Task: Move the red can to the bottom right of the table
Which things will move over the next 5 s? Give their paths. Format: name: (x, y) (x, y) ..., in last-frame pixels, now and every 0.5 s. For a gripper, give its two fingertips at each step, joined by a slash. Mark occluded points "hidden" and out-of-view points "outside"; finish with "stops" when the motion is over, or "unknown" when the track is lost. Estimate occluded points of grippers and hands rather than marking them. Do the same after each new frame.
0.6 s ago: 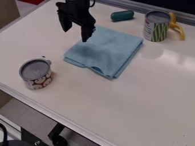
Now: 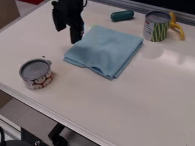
red mushroom can: (36, 74) (36, 74) (36, 74) (36, 74) (36, 74) (42, 76) (56, 79) (79, 86) (107, 96) (113, 98) (116, 99)
black robot gripper: (58, 31)/(73, 44) (36, 43)/(49, 42) (13, 55)/(24, 40) (3, 65)/(15, 47) (14, 78)/(28, 59) (24, 83)/(38, 65) (37, 86)/(52, 68) (60, 94)/(75, 75) (87, 106)/(104, 86) (86, 100)/(102, 78) (85, 95)/(101, 74)

